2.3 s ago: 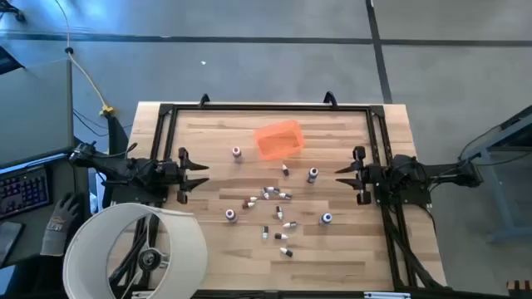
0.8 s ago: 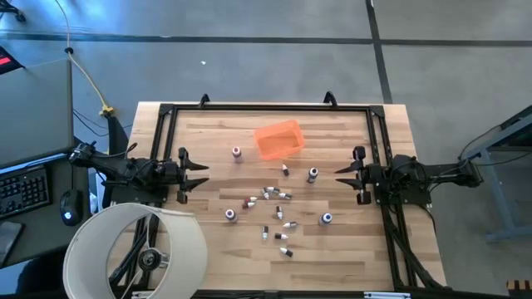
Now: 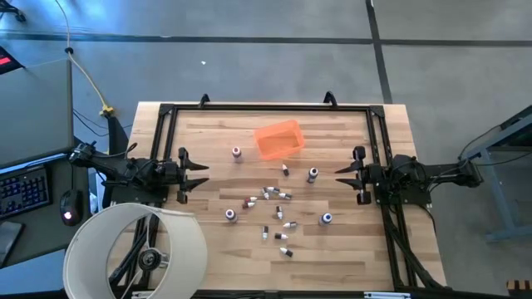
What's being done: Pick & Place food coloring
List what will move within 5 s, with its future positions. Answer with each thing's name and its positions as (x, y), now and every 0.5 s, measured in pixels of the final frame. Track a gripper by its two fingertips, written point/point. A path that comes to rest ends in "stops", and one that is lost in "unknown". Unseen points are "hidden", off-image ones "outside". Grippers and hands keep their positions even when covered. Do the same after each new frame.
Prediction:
robot's left gripper: (209, 169)/(209, 179) (209, 169)/(209, 179) (209, 169)/(209, 179) (209, 169)/(209, 179) (209, 169)/(209, 179) (209, 169)/(209, 179) (209, 169)/(209, 179) (209, 169)/(209, 179) (208, 168)/(208, 178) (206, 159)/(208, 169) (197, 146)/(199, 155)
robot's right gripper: (336, 178)/(336, 173) (336, 178)/(336, 173) (336, 178)/(336, 173) (336, 178)/(336, 173) (336, 178)/(336, 173) (336, 178)/(336, 173) (336, 178)/(336, 173) (336, 178)/(336, 173) (342, 170)/(342, 164) (339, 161)/(340, 155) (323, 160)/(324, 155)

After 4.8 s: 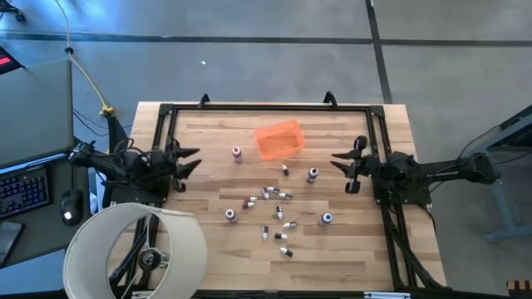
large black-capped food coloring bottle: (313, 175) (313, 175) (313, 175) (313, 175) (309, 170) (299, 150) (291, 131) stops
robot's right gripper: (330, 161)/(331, 156) (316, 165)/(317, 160) (310, 170)/(310, 165) (304, 172)/(305, 167) (305, 166)/(305, 165) (290, 137)/(291, 135) (282, 121)/(283, 120) (283, 117)/(286, 113) (285, 149)/(286, 142) (326, 217)/(322, 212) (328, 220)/(324, 214)

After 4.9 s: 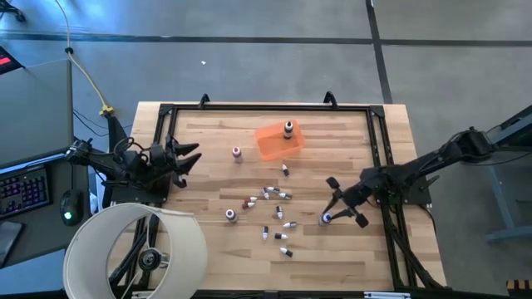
large blue-capped food coloring bottle: (325, 219) (325, 219) (316, 196) (308, 172) (300, 153) (294, 142) (292, 137) stops
robot's left gripper: (199, 145)/(201, 154) (198, 144)/(199, 152) (198, 145)/(200, 154) (198, 145)/(200, 154) (198, 145)/(200, 154) (200, 147)/(201, 155) (200, 147)/(202, 156) (201, 148)/(203, 156) (215, 150)/(219, 158) (231, 144)/(237, 150) (233, 142)/(239, 147)
robot's right gripper: (327, 220)/(323, 214) (328, 218)/(324, 212) (324, 219)/(321, 214) (317, 209)/(316, 207) (295, 140)/(296, 138) (290, 132)/(291, 130) (288, 133)/(292, 130) (291, 129)/(295, 124) (300, 131)/(304, 125) (298, 136)/(302, 129) (298, 136)/(302, 129)

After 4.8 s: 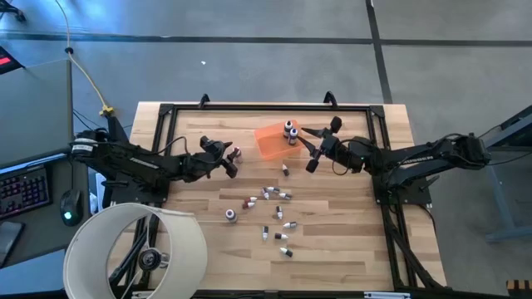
large pink-capped food coloring bottle: (237, 154) (238, 153) (250, 150) (279, 147) hidden hidden hidden hidden (291, 143) stops
robot's left gripper: (233, 143)/(239, 149) (237, 144)/(241, 149) (251, 140)/(252, 141) (282, 137)/(283, 139) (298, 128)/(299, 129) (297, 130)/(298, 131) (296, 134)/(298, 136) (295, 132)/(298, 136) (286, 133)/(288, 138) (251, 179)/(251, 185) (234, 203)/(233, 209)
robot's right gripper: (298, 136)/(302, 129) (298, 136)/(302, 129) (298, 136)/(302, 129) (301, 131)/(305, 125) (320, 127)/(326, 121) (322, 130)/(327, 125) (321, 131)/(326, 125) (321, 131)/(326, 125) (317, 138)/(321, 131) (314, 142)/(318, 136) (313, 144)/(316, 138)

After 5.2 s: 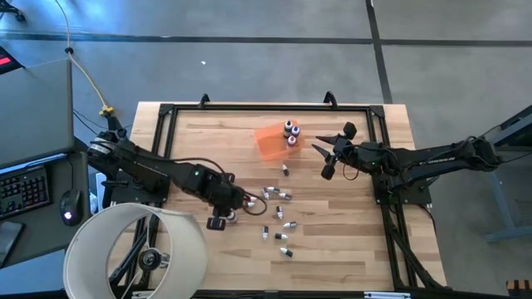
large purple-capped food coloring bottle: (231, 216) (231, 216) (231, 216) (231, 216) (231, 216) (231, 216) (231, 216) (231, 216) (234, 212) (251, 185) (275, 131)
robot's left gripper: (233, 205)/(232, 211) (235, 208)/(234, 214) (232, 208)/(231, 214) (231, 211)/(230, 217) (231, 211)/(230, 215) (231, 211)/(230, 215) (231, 211)/(230, 214) (231, 210)/(231, 214) (231, 211)/(231, 213) (252, 182)/(251, 183) (272, 125)/(272, 126)

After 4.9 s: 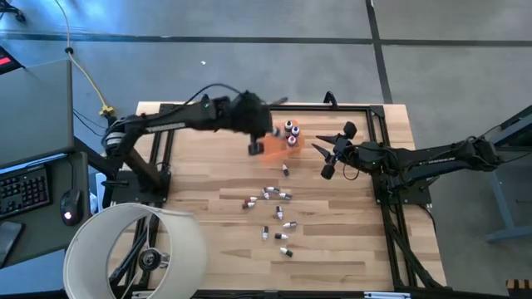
robot's left gripper: (272, 129)/(272, 130) (276, 127)/(277, 128) (277, 128)/(277, 131) (278, 125)/(279, 128) (281, 122)/(282, 126) (280, 117)/(282, 121) (270, 114)/(272, 118) (237, 141)/(238, 145) (242, 166)/(243, 170) (242, 174)/(243, 178) (241, 174)/(242, 178)
robot's right gripper: (313, 144)/(316, 137) (313, 144)/(316, 137) (313, 144)/(316, 137) (312, 144)/(316, 137) (312, 144)/(316, 137) (312, 145)/(315, 138) (311, 147)/(314, 141) (298, 154)/(301, 148) (284, 166)/(287, 160) (283, 169)/(286, 165) (285, 168)/(287, 165)

